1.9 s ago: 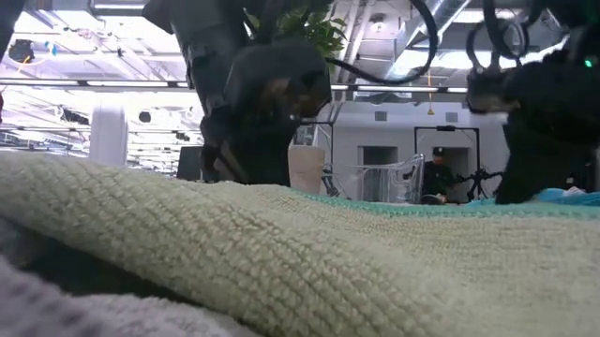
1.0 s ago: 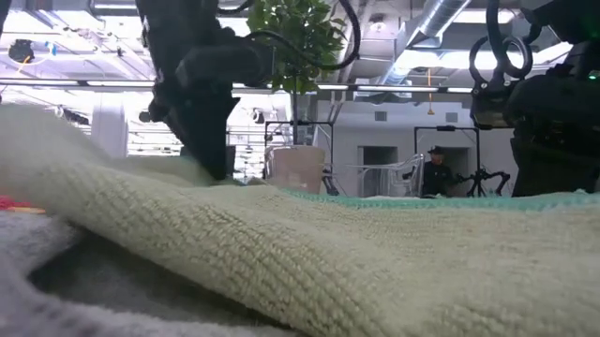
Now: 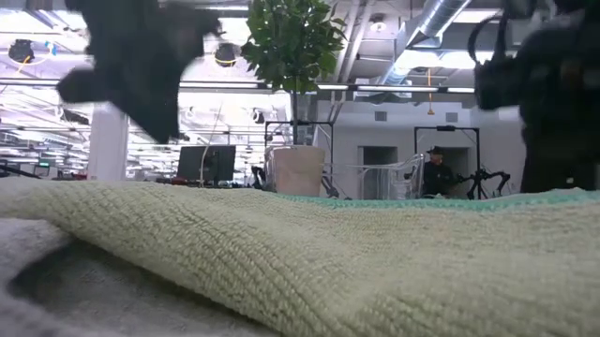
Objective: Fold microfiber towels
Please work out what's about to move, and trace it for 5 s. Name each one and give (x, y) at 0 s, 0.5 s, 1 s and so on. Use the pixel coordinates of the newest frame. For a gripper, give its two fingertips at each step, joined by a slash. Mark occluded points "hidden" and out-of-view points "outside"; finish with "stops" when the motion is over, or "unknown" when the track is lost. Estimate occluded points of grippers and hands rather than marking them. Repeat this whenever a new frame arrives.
robot's left gripper: (163, 147)/(171, 144) (213, 77)/(228, 59) (241, 139)/(250, 124) (224, 202)/(227, 204) (215, 229)/(216, 232) (216, 224)/(216, 224) (202, 140)/(204, 133) (184, 123)/(153, 87) (190, 180)/(136, 158) (178, 244)/(124, 246) (171, 240)/(133, 243)
robot's right gripper: (526, 201)/(527, 205) (522, 138)/(526, 149) (528, 159)/(525, 165) (533, 159)/(531, 168) (534, 163)/(526, 170) (535, 161)/(519, 175) outside outside outside outside outside

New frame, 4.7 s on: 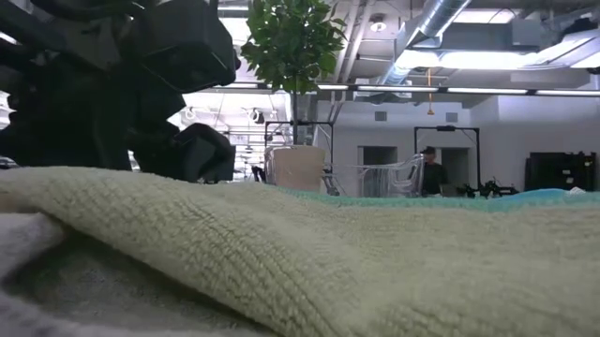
robot's left gripper: (179, 253)/(128, 255) (167, 233)/(137, 234) (175, 230)/(151, 231) (180, 229)/(158, 230) (149, 235)/(123, 231) (124, 239)/(123, 239) (126, 239)/(126, 239) (138, 230)/(138, 230) (140, 229)/(140, 229) (122, 208)/(122, 208) (145, 170)/(144, 170)

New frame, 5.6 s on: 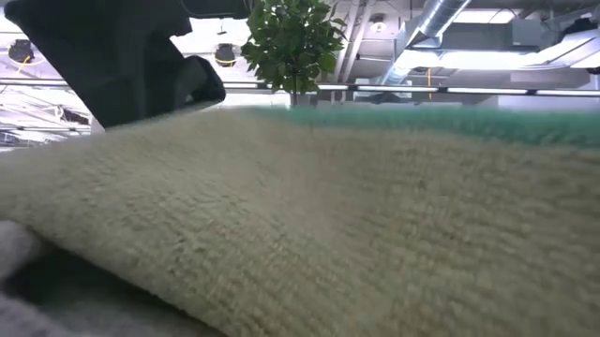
light green microfiber towel: (342, 213) (342, 217) (338, 234) (337, 240) (340, 238) (346, 222) (353, 185) (342, 197) (342, 206) (344, 204) (348, 204)
robot's left gripper: (163, 154)/(139, 141) (234, 130)/(185, 98) (198, 214)/(126, 202) (161, 217)/(128, 212) (126, 200)/(125, 200) (104, 141)/(104, 141) (171, 134)/(171, 134) (203, 154)/(203, 154) (209, 167)/(209, 167) (199, 183)/(199, 183) (202, 183)/(202, 183)
robot's right gripper: outside outside outside outside outside outside (596, 110)/(596, 110) (503, 159)/(503, 159) (477, 167)/(477, 167) (477, 169)/(476, 169) (496, 149)/(496, 149)

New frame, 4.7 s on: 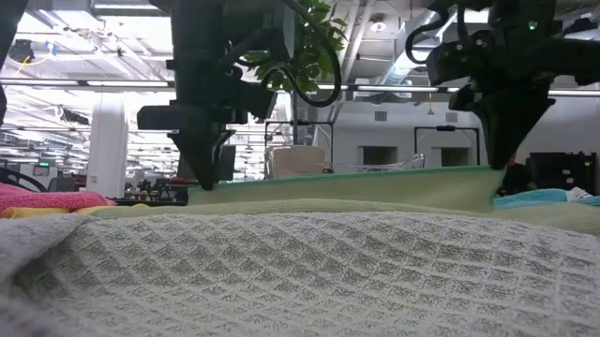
robot's left gripper: (204, 184)/(204, 184) (208, 184)/(208, 184) (222, 187)/(222, 187) (218, 187)/(216, 189) (234, 145)/(236, 147) (278, 80)/(287, 52) (269, 103)/(281, 76) (295, 149)/(311, 116) (295, 154)/(311, 122) stops
robot's right gripper: (497, 168)/(496, 168) (489, 138)/(488, 138) (491, 172)/(490, 172) (474, 174)/(471, 174) (450, 114)/(447, 124) outside outside outside outside/(596, 231) outside outside

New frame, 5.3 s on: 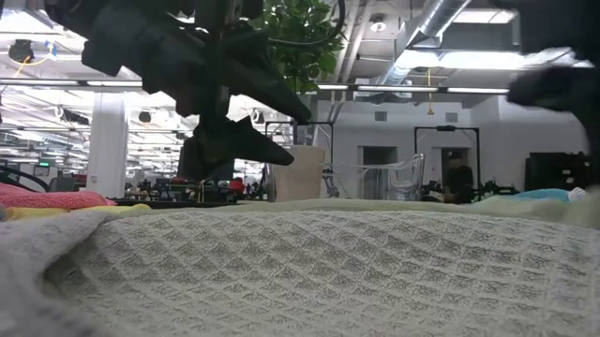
light green microfiber towel: (347, 212) (364, 203) (358, 196) (350, 194) (343, 193) (339, 198) (337, 198) (342, 206) stops
robot's left gripper: (292, 154)/(308, 114) (290, 134)/(304, 88) (288, 133)/(302, 85) (288, 133)/(302, 85) (289, 132)/(303, 83) (280, 124)/(293, 68) (220, 68)/(226, 13) (170, 102)/(182, 52) (123, 183)/(112, 165) (158, 204)/(156, 204) (130, 213)/(126, 211)
robot's right gripper: outside (450, 136)/(446, 136) (377, 130)/(375, 130) (337, 119)/(336, 120) (329, 158)/(325, 159) (312, 165)/(311, 168) (308, 114)/(308, 129) (307, 210)/(308, 211) (292, 93)/(295, 109) (310, 96)/(311, 114) (310, 105)/(313, 120)

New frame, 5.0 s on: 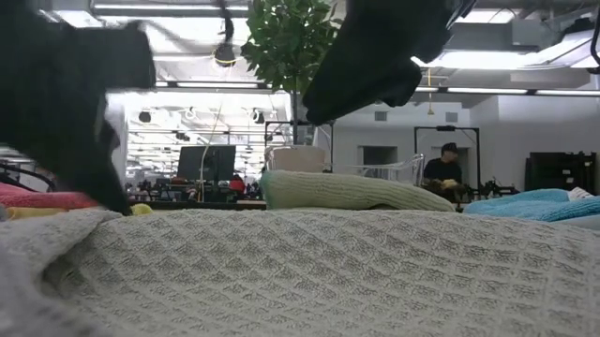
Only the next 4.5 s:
robot's left gripper: (130, 213)/(126, 211) (132, 173)/(131, 158) (115, 175)/(131, 154) (50, 235)/(71, 226) (4, 207)/(34, 187) (26, 248)/(90, 222) (45, 254)/(90, 237) (70, 249)/(88, 242) (85, 239)/(85, 238) (90, 237)/(90, 236)
robot's right gripper: (310, 105)/(313, 120) (306, 237)/(309, 234) (298, 236)/(303, 235) (292, 233)/(299, 232) (289, 230)/(296, 230) (283, 225)/(290, 225) (273, 219)/(282, 220) (274, 219)/(284, 222) (268, 152)/(277, 160) (280, 239)/(283, 238)

